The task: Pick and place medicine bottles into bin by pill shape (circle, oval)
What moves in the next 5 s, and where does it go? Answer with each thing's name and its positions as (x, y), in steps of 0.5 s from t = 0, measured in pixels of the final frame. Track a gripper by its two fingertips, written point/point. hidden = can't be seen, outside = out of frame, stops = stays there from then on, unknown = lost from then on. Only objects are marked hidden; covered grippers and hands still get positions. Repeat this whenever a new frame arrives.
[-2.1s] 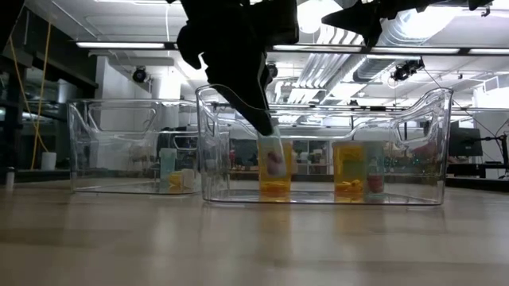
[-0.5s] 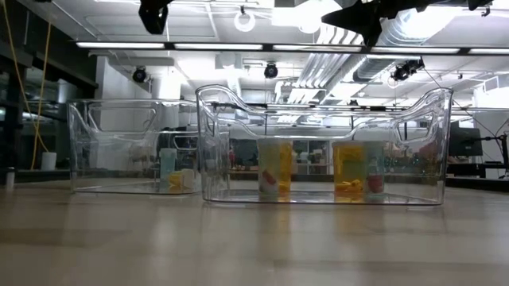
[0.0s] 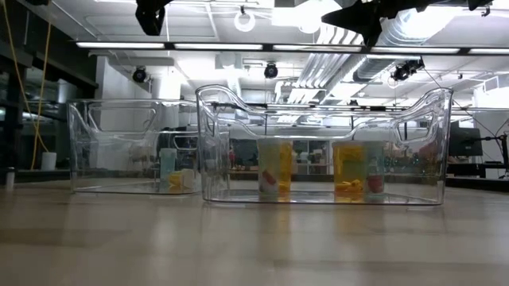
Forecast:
robot's left gripper: outside outside outside outside outside outside outside outside (133, 40)/(118, 32) outside outside
robot's right gripper: outside/(321, 19) outside/(321, 19) outside/(321, 21) (325, 7)/(323, 28) (326, 11)/(324, 32) (326, 14)/(324, 34) (327, 15)/(325, 35) (327, 15)/(325, 35) (327, 15)/(325, 35) outside/(323, 22) outside/(322, 18)

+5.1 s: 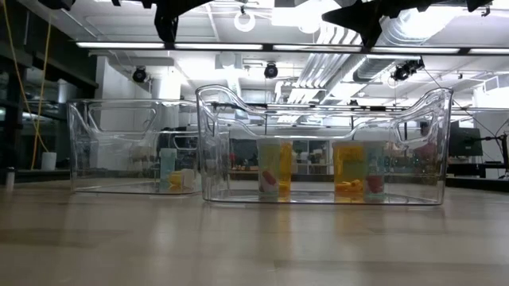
teal pill bottle: hidden (174, 71) (149, 156) (151, 165) stops
robot's left gripper: outside (163, 74)/(160, 71) (164, 145)/(160, 147) (163, 148)/(158, 151) (176, 106)/(169, 106) (208, 3)/outside (206, 10)/outside (205, 20)/(205, 1) outside outside outside
robot's right gripper: outside/(322, 18) outside/(322, 21) (324, 4)/(322, 27) (324, 6)/(323, 28) (324, 6)/(323, 28) (324, 3)/(322, 26) (324, 2)/(322, 25) (321, 8)/(323, 30) (322, 10)/(323, 32) (327, 24)/(327, 44) (330, 31)/(329, 49)

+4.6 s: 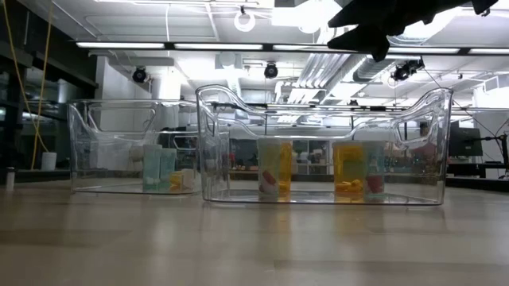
amber pill bottle: hidden hidden hidden hidden hidden hidden hidden hidden (241, 79) (237, 132) (236, 162)
robot's left gripper: outside outside outside outside outside outside outside (237, 7)/outside (246, 81)/(244, 77) (244, 132)/(241, 132) (245, 138)/(240, 140)
robot's right gripper: (328, 27)/(328, 46) (330, 33)/(330, 51) (331, 36)/(331, 53) (333, 40)/(333, 56) (333, 23)/(330, 44) outside/(319, 2) stops

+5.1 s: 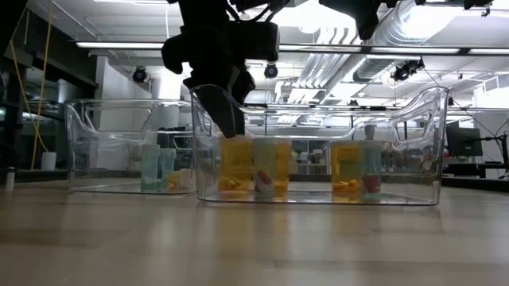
robot's left gripper: (245, 138)/(240, 140) (251, 98)/(247, 92) outside outside outside (121, 23)/(121, 23) (125, 53)/(125, 53) stops
robot's right gripper: outside/(319, 1) outside/(319, 1) outside outside outside/(318, 4) outside outside (369, 26)/(369, 26) (405, 44)/(405, 44) (406, 71)/(406, 71) (405, 78)/(405, 78)

